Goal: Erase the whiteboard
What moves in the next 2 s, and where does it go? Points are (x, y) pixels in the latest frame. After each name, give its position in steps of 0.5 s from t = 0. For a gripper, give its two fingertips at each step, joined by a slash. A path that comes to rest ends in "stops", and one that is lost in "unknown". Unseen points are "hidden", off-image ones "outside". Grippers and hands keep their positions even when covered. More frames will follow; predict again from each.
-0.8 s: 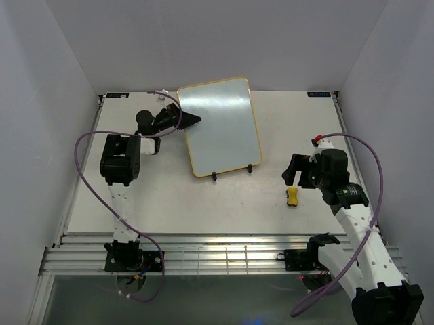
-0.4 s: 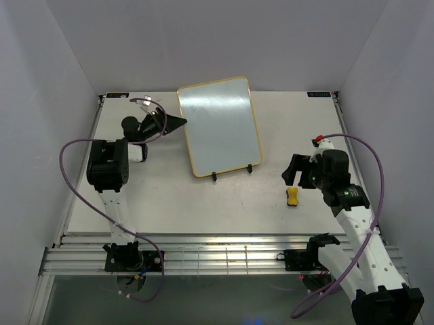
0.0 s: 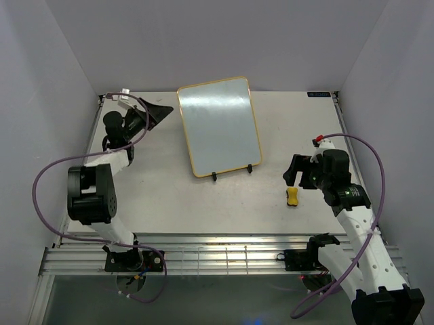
robot's left gripper: (165, 113)/(171, 107) (146, 148)/(163, 138) (115, 170)/(139, 163) (107, 178)/(133, 170) (109, 179)/(134, 171)
robot's right gripper: (284, 174)/(305, 175) (295, 169)/(318, 170) (309, 177)/(335, 179) (313, 186)/(340, 188) (314, 187)/(341, 189)

